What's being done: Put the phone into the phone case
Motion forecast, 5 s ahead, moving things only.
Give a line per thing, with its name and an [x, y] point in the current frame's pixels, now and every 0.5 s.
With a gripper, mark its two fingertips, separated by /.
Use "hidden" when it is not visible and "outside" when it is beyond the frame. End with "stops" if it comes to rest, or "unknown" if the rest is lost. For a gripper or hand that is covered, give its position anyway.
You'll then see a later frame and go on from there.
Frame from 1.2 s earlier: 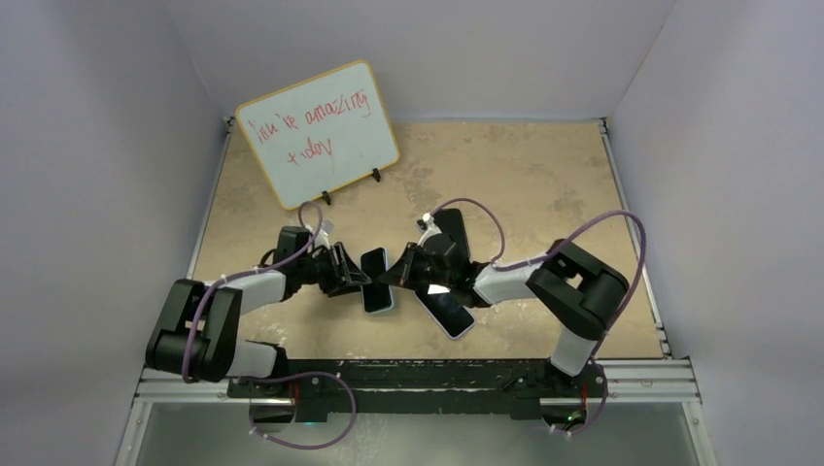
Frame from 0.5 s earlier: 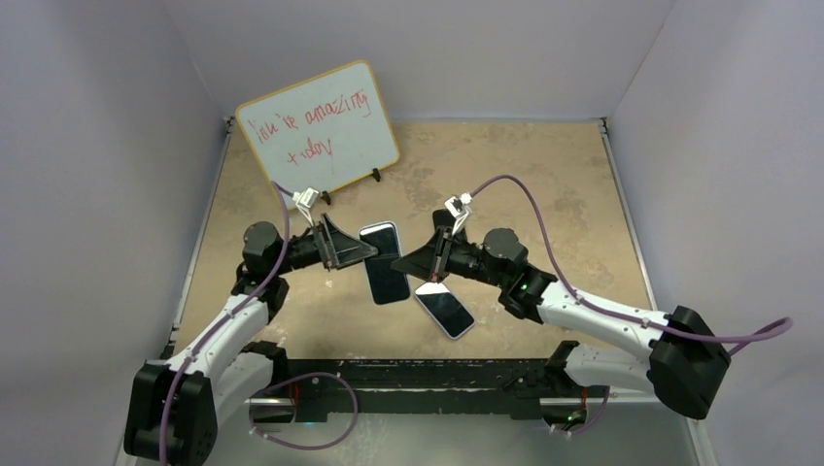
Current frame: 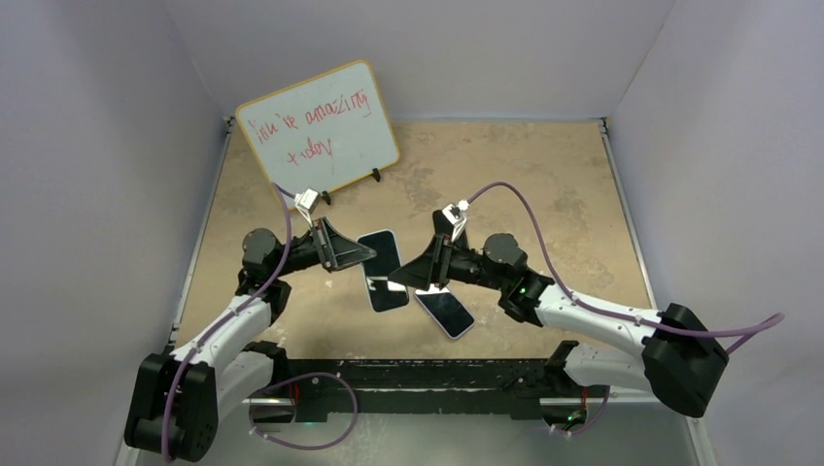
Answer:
phone in light blue case: [382, 270] [385, 267] [387, 262] [385, 270] [385, 283] [384, 286] [393, 264] [399, 258] stops
robot's left gripper: [376, 252]/[376, 252] [378, 247]/[377, 245] [378, 242]/[379, 241] [378, 251]/[379, 251] [381, 264]/[381, 265] [382, 267]/[382, 268] [378, 265]/[382, 268] [379, 270]/[382, 271] [379, 266]/[380, 267] [377, 268]/[379, 267] [376, 258]/[384, 256]
robot's right gripper: [390, 275]/[398, 271] [393, 290]/[401, 286] [399, 290]/[399, 290] [402, 294]/[407, 292] [395, 265]/[405, 256] [394, 262]/[394, 262] [410, 239]/[410, 239] [422, 232]/[423, 232] [422, 231]/[422, 231] [420, 232]/[420, 232] [414, 237]/[415, 237]

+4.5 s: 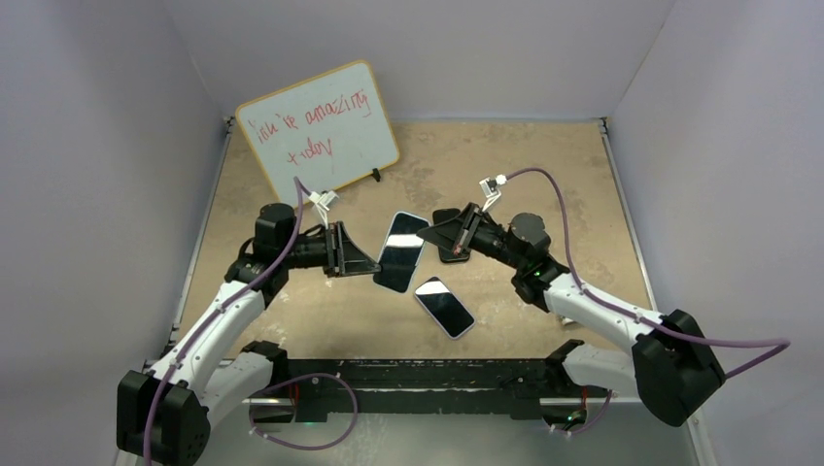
phone in light blue case: [400, 252] [398, 259] [390, 267] [391, 268] [391, 251] [391, 244] [391, 248] [386, 260] [383, 274] [381, 281] [379, 283]
robot's left gripper: [376, 267]/[380, 266] [377, 257]/[384, 255] [382, 256]/[384, 256] [384, 258]/[385, 258] [383, 239]/[383, 239] [382, 233]/[383, 233] [380, 237]/[382, 236] [378, 250]/[380, 248] [377, 267]/[380, 265] [364, 275]/[374, 270] [348, 245]/[373, 242]
robot's right gripper: [420, 231]/[420, 231] [414, 237]/[414, 237] [402, 243]/[402, 243] [399, 244]/[402, 245] [386, 269]/[394, 269] [384, 278]/[384, 278] [384, 279]/[386, 280] [402, 280]/[419, 282] [417, 281]/[438, 282] [426, 281]/[450, 285] [442, 266]/[471, 272]

